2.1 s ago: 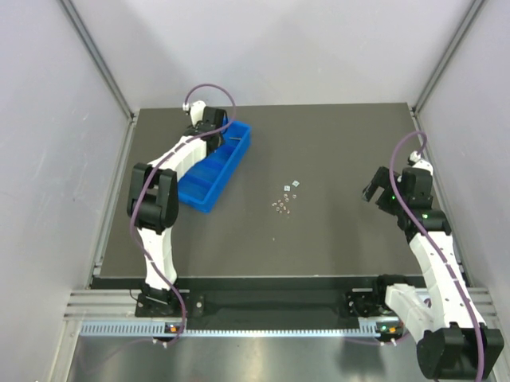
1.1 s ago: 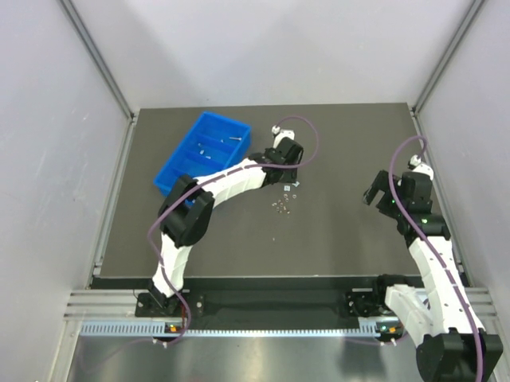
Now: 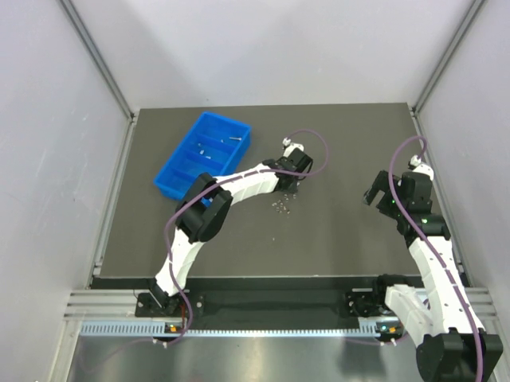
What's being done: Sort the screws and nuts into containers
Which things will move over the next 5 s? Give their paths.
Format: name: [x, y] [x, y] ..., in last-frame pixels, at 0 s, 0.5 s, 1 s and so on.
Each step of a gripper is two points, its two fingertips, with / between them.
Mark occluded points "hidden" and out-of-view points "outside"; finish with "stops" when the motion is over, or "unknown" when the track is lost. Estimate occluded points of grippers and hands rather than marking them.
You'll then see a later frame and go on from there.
robot's left gripper: [284, 188]/[287, 188] [268, 166]/[272, 166] [207, 129]/[211, 127] [202, 146]/[213, 143] [245, 142]/[264, 140] [288, 173]/[303, 177] [290, 181]/[302, 186] [289, 183]/[298, 186] [293, 183]/[296, 184] [275, 171]/[279, 171] [204, 128]/[208, 127]

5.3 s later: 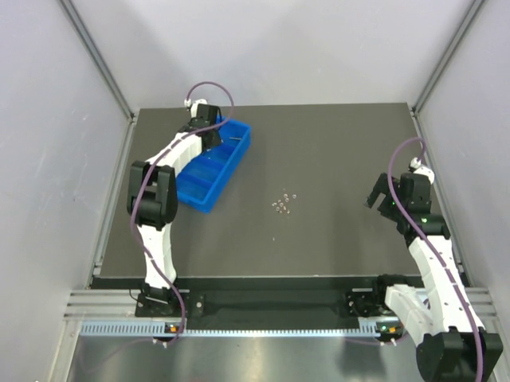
silver hex nut: [294, 197] [294, 197] hidden hidden hidden hidden hidden hidden hidden hidden [200, 177]
robot's left gripper: [204, 146]/[214, 143] [240, 138]/[258, 137] [289, 189]/[302, 193] [290, 198]/[300, 201] [292, 195]/[301, 197] [293, 195]/[296, 196] [293, 194]/[296, 195] [248, 151]/[250, 150] [197, 159]/[199, 158] [192, 164]/[205, 158] [266, 169]/[280, 169]

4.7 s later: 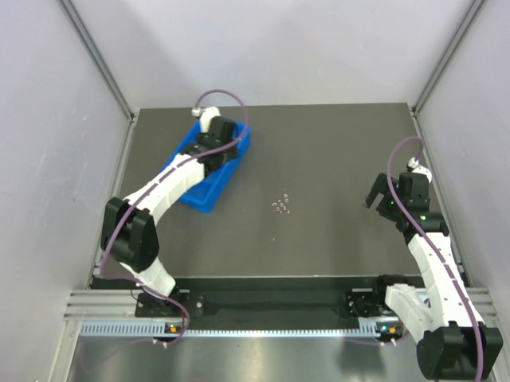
robot's left gripper: [215, 156]/[230, 152] [277, 185]/[291, 186] [282, 193]/[294, 195] [282, 195]/[290, 196] [285, 195]/[288, 195] [264, 179]/[267, 179] [193, 164]/[195, 163] [191, 171]/[202, 166] [259, 178]/[273, 178] [280, 194]/[292, 197] [281, 197]/[292, 200]

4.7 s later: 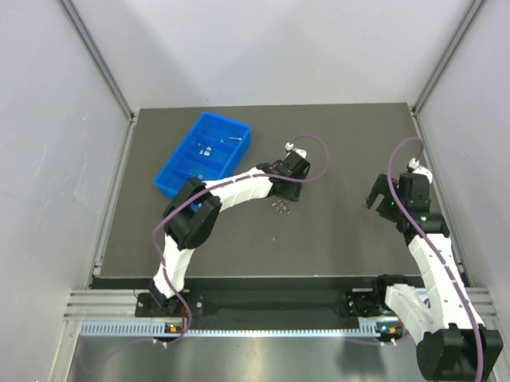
silver hex nut: [287, 200] hidden hidden hidden hidden hidden [206, 174] [206, 174] [206, 174] [206, 174] hidden
robot's left gripper: [282, 194]/[293, 197] [282, 198]/[290, 200] [286, 200]/[288, 201] [231, 146]/[233, 145] [194, 161]/[196, 160] [212, 160]/[228, 157] [271, 198]/[282, 200] [281, 202]/[288, 204] [278, 204]/[285, 205] [280, 203]/[283, 204] [279, 198]/[282, 198]

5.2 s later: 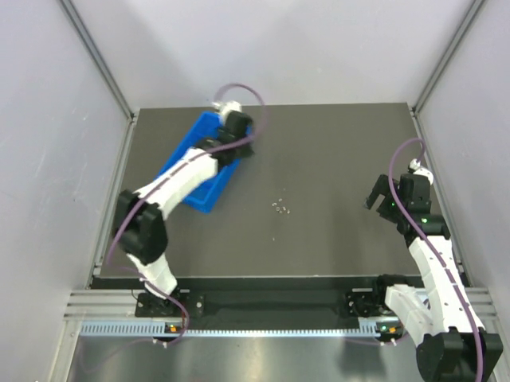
robot's left gripper: [244, 151]/[246, 151] [191, 161]/[193, 160] [207, 160]/[221, 156] [273, 200]/[281, 200] [273, 207]/[281, 206] [272, 208]/[278, 207] [273, 207]/[276, 207] [210, 153]/[211, 152] [245, 177]/[256, 175] [260, 207]/[272, 208] [265, 208]/[273, 208]

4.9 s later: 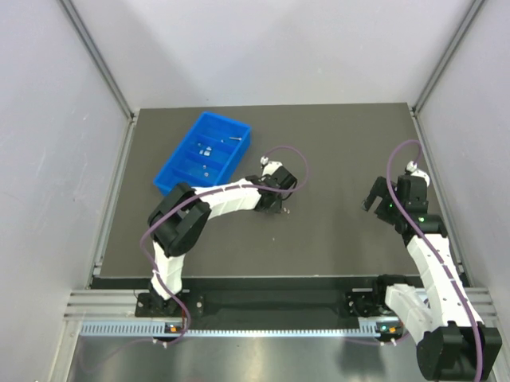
robot's left gripper: [264, 208]/[273, 209] [267, 207]/[272, 207] [267, 207]/[269, 207] [211, 155]/[213, 154] [195, 162]/[196, 161] [227, 163]/[242, 160] [277, 204]/[289, 207] [272, 191]/[283, 195] [275, 197]/[282, 200] [279, 198]/[282, 200] [278, 199]/[278, 199]

